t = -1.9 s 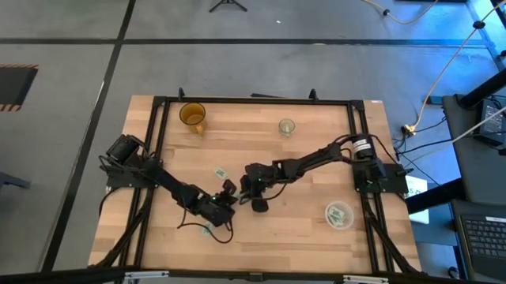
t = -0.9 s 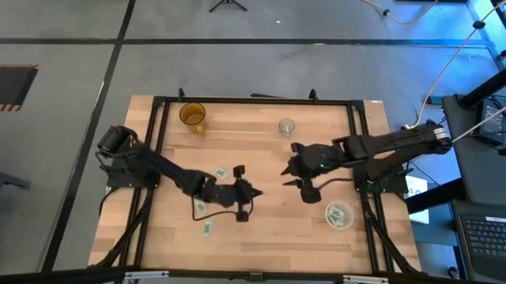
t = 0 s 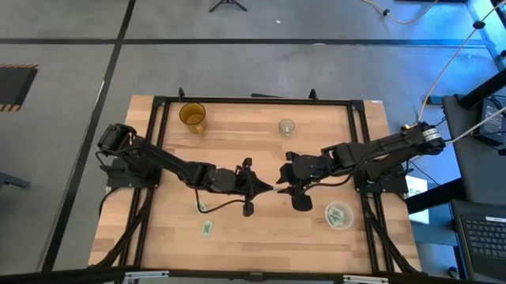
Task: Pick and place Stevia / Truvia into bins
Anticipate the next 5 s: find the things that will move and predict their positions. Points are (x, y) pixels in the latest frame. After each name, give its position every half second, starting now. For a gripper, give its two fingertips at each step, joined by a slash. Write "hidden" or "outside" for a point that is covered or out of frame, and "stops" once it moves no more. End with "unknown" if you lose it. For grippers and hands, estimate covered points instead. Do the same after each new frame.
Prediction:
green sweetener packet: (276, 189) (276, 189) (276, 189) hidden hidden hidden hidden hidden hidden (337, 218) (337, 217)
robot's left gripper: (273, 187)/(273, 187) (273, 187)/(273, 187) (273, 186)/(273, 190) (259, 178)/(259, 186) (259, 177)/(260, 184) (260, 177)/(261, 184) (260, 177)/(261, 184) (260, 178)/(261, 185) (255, 192)/(254, 200) (229, 216)/(228, 223) (207, 228)/(206, 232)
robot's right gripper: (278, 193)/(277, 185) (278, 190)/(278, 190) (279, 190)/(279, 190) (303, 193)/(303, 193) (336, 205)/(336, 205) (341, 215)/(341, 215) (341, 213)/(341, 213) (342, 214)/(344, 210) (316, 202)/(317, 196) (278, 197)/(278, 190) (275, 190)/(275, 183)

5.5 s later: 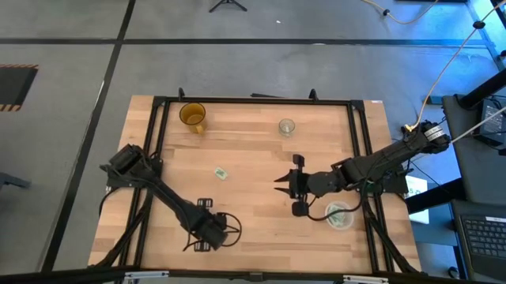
robot's left gripper: (208, 227)/(208, 227) (217, 225)/(217, 225) (240, 208)/(240, 208) (258, 201)/(258, 201) (263, 190)/(263, 190) stops
robot's right gripper: (275, 188)/(275, 182) (277, 194)/(277, 188) (284, 194)/(284, 188) (286, 198)/(285, 192) (276, 206)/(275, 201) (273, 208)/(272, 203) (268, 205)/(268, 199) (268, 202)/(268, 197) stops

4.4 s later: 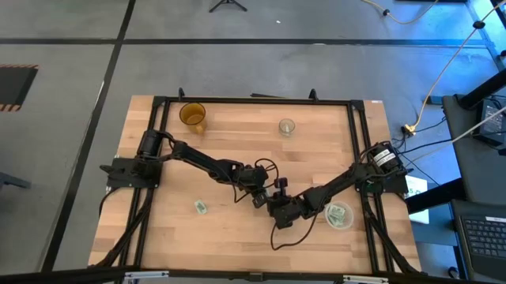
robot's left gripper: (265, 193)/(265, 193) (265, 193)/(265, 193) (266, 182)/(268, 186) (259, 159)/(261, 164) (257, 162)/(258, 167) (257, 153)/(258, 158) (257, 152)/(258, 157) (257, 152)/(258, 157) (255, 156)/(257, 162) (210, 188)/(209, 193) (198, 202)/(198, 207)
robot's right gripper: (269, 198)/(269, 196) (269, 198)/(269, 198) (268, 198)/(268, 198) (281, 191)/(281, 191) (329, 203)/(329, 203) (344, 210)/(344, 210) (341, 211)/(341, 211) (339, 213)/(340, 212) (340, 210)/(342, 204) (322, 193)/(324, 188) (307, 180)/(308, 176)

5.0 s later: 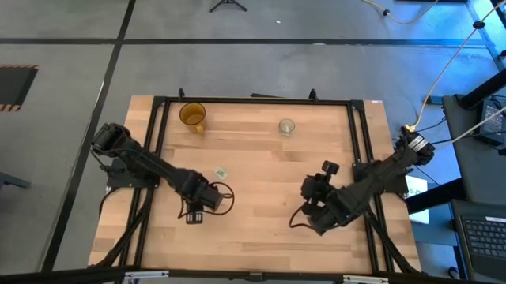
green sweetener packet: hidden hidden hidden (231, 206) (246, 206) (252, 204) (253, 203) stops
robot's left gripper: (198, 202)/(198, 207) (197, 205)/(197, 210) (209, 206)/(210, 211) (229, 204)/(229, 207) (242, 202)/(242, 205) (247, 201)/(247, 203) (247, 201)/(247, 203) (249, 200)/(249, 203) stops
robot's right gripper: (307, 180)/(308, 176) (295, 179)/(296, 177) (287, 178)/(288, 176) (268, 196)/(268, 193) (265, 194)/(265, 191) (262, 197)/(262, 191) (265, 200)/(263, 192) (266, 202)/(263, 196) (265, 206)/(261, 201) (262, 203)/(258, 198) (260, 203)/(257, 197)

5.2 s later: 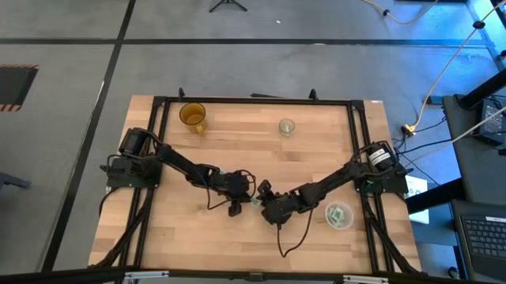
green sweetener packet: (255, 201) (255, 201) (256, 200) (263, 196) hidden hidden hidden (336, 211) stops
robot's left gripper: (251, 199)/(252, 201) (252, 199)/(252, 201) (252, 196)/(253, 200) (251, 168)/(252, 173) (248, 163)/(249, 169) stops
robot's right gripper: (260, 203)/(256, 198) (259, 204)/(259, 203) (259, 201)/(259, 201) (266, 191)/(266, 191) (303, 190)/(303, 190) (343, 199)/(343, 199) (347, 209)/(347, 209) (342, 215)/(342, 215) stops

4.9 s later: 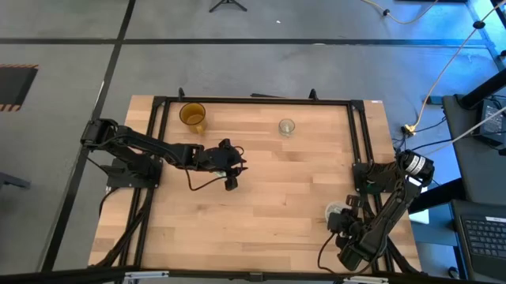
green sweetener packet: (221, 173) (221, 173) (221, 173) hidden hidden hidden hidden (239, 194) (250, 200) stops
robot's left gripper: (247, 162)/(248, 167) (247, 164)/(248, 169) (238, 162)/(240, 166) (224, 171)/(224, 171) (219, 171)/(219, 171) (223, 177)/(224, 177) (231, 185)/(231, 185) (238, 196)/(238, 196) (248, 201)/(248, 201) stops
robot's right gripper: (341, 213)/(342, 211) (340, 220)/(341, 216) (319, 203)/(321, 198) (297, 186)/(298, 182) (278, 191)/(279, 186) (274, 188)/(275, 184) (274, 189)/(274, 184) (261, 200)/(260, 196) (263, 206)/(261, 203) (259, 207)/(258, 204) (258, 206)/(256, 202)

